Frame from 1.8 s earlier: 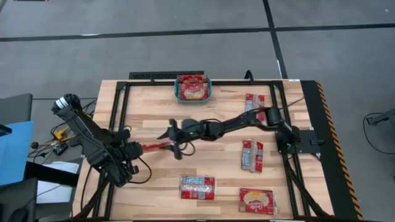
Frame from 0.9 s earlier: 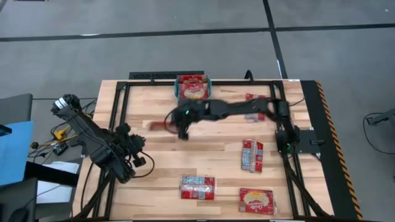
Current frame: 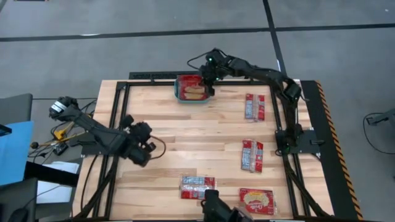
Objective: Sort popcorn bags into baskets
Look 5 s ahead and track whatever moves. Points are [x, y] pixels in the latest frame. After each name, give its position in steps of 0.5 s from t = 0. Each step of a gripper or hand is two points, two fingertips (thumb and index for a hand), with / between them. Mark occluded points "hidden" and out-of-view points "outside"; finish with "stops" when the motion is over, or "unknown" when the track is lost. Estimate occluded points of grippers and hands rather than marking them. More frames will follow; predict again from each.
hand on the right: [231, 217]/[235, 208] [223, 218]/[226, 212] [217, 218]/[218, 210] [217, 219]/[215, 209] outside outside outside outside outside outside outside
robot's left gripper: [148, 125]/[149, 127] [155, 104]/[156, 105] [166, 97]/[167, 98] [165, 97]/[166, 98] [162, 100]/[163, 101] [167, 116]/[168, 117] [175, 159]/[174, 161] [173, 134]/[174, 136] [172, 115]/[173, 116] [171, 104]/[174, 108] [171, 110]/[174, 114]
robot's right gripper: [199, 85]/[199, 85] [196, 94]/[196, 94] [197, 92]/[197, 91] [195, 93]/[196, 91] [196, 86]/[199, 78] [198, 111]/[200, 106] [198, 147]/[199, 140] [211, 140]/[213, 134] [204, 113]/[206, 111] [205, 89]/[208, 84] [202, 98]/[204, 93]

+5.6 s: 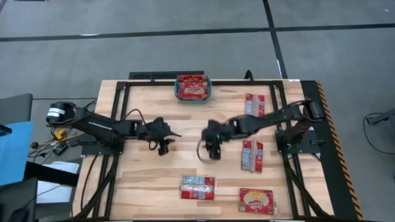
red and blue popcorn bag: [197, 187] [197, 187] [197, 187] [197, 187] [197, 187] [197, 187] [197, 187] [199, 188] [201, 188] [200, 175] [197, 158]
robot's left gripper: [175, 135]/[175, 140] [173, 151]/[173, 156] [173, 177]/[171, 183] [184, 181]/[181, 186] [183, 179]/[179, 183] [183, 179]/[180, 181] [184, 178]/[181, 180] [188, 179]/[184, 183] [186, 182]/[186, 182] [188, 166]/[188, 166] [188, 145]/[188, 145]
robot's right gripper: [203, 149]/[203, 142] [218, 182]/[214, 174] [217, 178]/[214, 170] [215, 170]/[213, 163] [211, 162]/[210, 155] [209, 157]/[208, 150] [208, 155]/[207, 149] [208, 155]/[207, 149] [207, 154]/[206, 149] [206, 158]/[205, 153] [209, 152]/[211, 148]

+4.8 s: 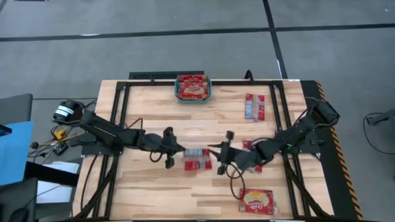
red and blue popcorn bag: [197, 159] [197, 157] [196, 156] [195, 157] [198, 155] [198, 150] [193, 147] [192, 132] [191, 123] [191, 122] [191, 120]
robot's left gripper: [186, 150]/[186, 150] [187, 150]/[187, 150] [186, 143]/[186, 144] [183, 140]/[183, 142] [186, 146]/[186, 150] [183, 142]/[183, 156] [187, 145]/[186, 151] [187, 133]/[187, 133] [183, 122]/[184, 123] [185, 124]/[185, 124] [188, 126]/[188, 126]
robot's right gripper: [207, 150]/[208, 146] [209, 163]/[210, 159] [209, 163]/[209, 154] [209, 159]/[209, 158] [212, 155]/[212, 155] [211, 147]/[211, 147] [208, 145]/[208, 145] [204, 126]/[203, 118] [203, 123]/[202, 115] [193, 125]/[193, 117] [196, 125]/[196, 120]

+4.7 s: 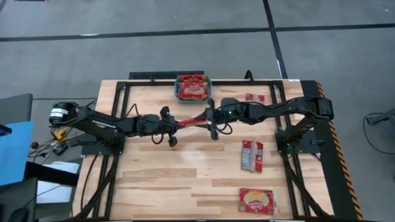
red and blue popcorn bag: [191, 122] [191, 118] [192, 108] [192, 97] [192, 88] stops
robot's left gripper: [186, 124]/[186, 124] [186, 118]/[187, 119] [176, 105]/[180, 111] [173, 107]/[176, 113] [172, 108]/[176, 113] [173, 108]/[176, 114] [172, 111]/[176, 117] [171, 115]/[174, 120] [171, 108]/[175, 114] [172, 69]/[176, 74] [176, 60]/[179, 63]
robot's right gripper: [195, 126]/[195, 118] [195, 118]/[195, 117] [197, 93]/[197, 92] [190, 93]/[190, 93] [192, 88]/[192, 87] [192, 90]/[192, 88] [196, 85]/[199, 78] [223, 110]/[225, 107] [211, 110]/[213, 107] [196, 97]/[196, 97] [194, 98]/[194, 97]

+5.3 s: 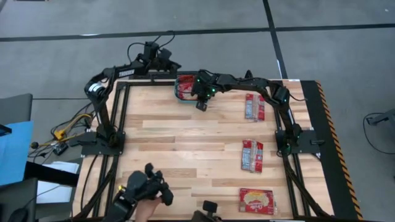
robot's left gripper: [179, 64]/[181, 65] [177, 66]/[177, 66] [178, 71]/[178, 71] [178, 72]/[178, 72] [175, 65]/[175, 65] [181, 95]/[181, 95] [188, 113]/[188, 114] [188, 112]/[190, 118] [187, 111]/[190, 117] [191, 112]/[193, 118] [188, 113]/[190, 119]
robot's right gripper: [197, 100]/[198, 100] [200, 100]/[200, 100] [200, 97]/[200, 97] [202, 99]/[202, 98] [200, 92]/[202, 87] [228, 106]/[230, 102] [242, 117]/[247, 112] [249, 119]/[252, 114] [245, 115]/[245, 115] [242, 114]/[243, 113] [243, 118]/[248, 112]

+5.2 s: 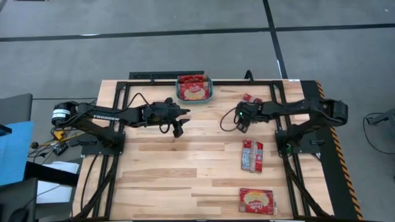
red and blue popcorn bag: [249, 108] [242, 112] [231, 120] [215, 136] [217, 139] [214, 137] [215, 130] [210, 120] [206, 118] [202, 116] [199, 115]
robot's left gripper: [188, 113]/[190, 119] [187, 113]/[189, 119] [187, 114]/[189, 120] [200, 129]/[198, 140] [204, 121]/[204, 135] [208, 131]/[207, 135] [208, 128]/[208, 128] [202, 120]/[202, 120] [195, 120]/[195, 120] [195, 118]/[195, 118] [192, 115]/[192, 115]
robot's right gripper: [241, 120]/[246, 113] [242, 117]/[242, 116] [223, 127]/[223, 127] [220, 136]/[220, 136] [220, 137]/[220, 137] [215, 138]/[215, 138] [215, 125]/[215, 121] [225, 119]/[226, 112] [218, 124]/[219, 116] [210, 127]/[211, 118] [213, 133]/[214, 124]

